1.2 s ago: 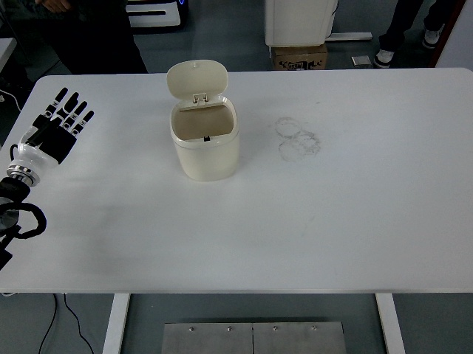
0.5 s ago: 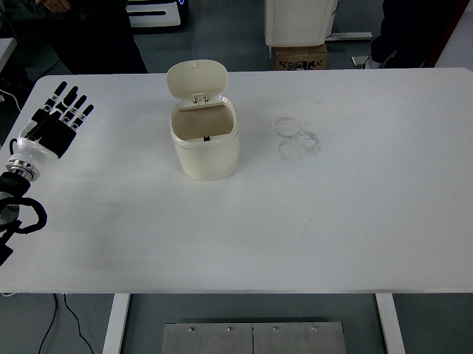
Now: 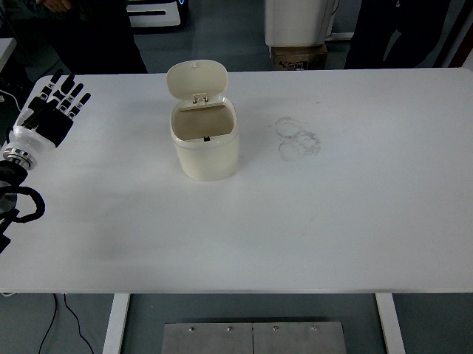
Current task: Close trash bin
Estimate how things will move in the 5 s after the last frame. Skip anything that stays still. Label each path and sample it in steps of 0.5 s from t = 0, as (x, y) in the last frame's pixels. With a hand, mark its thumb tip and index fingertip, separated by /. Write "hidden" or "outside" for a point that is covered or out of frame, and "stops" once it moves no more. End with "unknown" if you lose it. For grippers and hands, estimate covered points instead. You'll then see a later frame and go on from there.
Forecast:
cream trash bin with hinged lid: (204, 125) (204, 125) (204, 125) (204, 125) (204, 125) (204, 127) (204, 131) (205, 136) (207, 138) stops
black and white robot hand: (56, 100)/(61, 70) (57, 84)/(61, 52) (80, 54)/(94, 15) (111, 41)/(126, 4) (147, 51)/(162, 5) (182, 85)/(198, 28) (197, 113)/(219, 64) (197, 137)/(223, 90) (194, 156)/(222, 110) (195, 163)/(224, 119) (196, 168)/(226, 123)

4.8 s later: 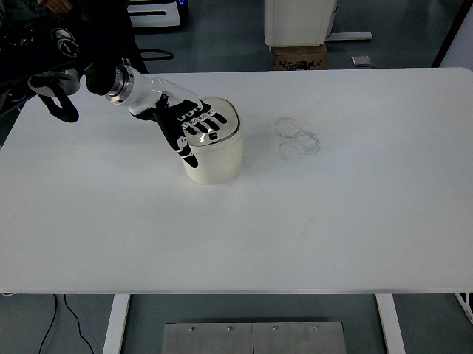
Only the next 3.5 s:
black and white robot hand: (197, 167)/(226, 122) (196, 169)/(225, 124) (196, 149)/(223, 104) (185, 87)/(200, 45) (122, 34)/(131, 3) (35, 53)/(43, 18) (10, 95)/(15, 64) (12, 110)/(14, 78)

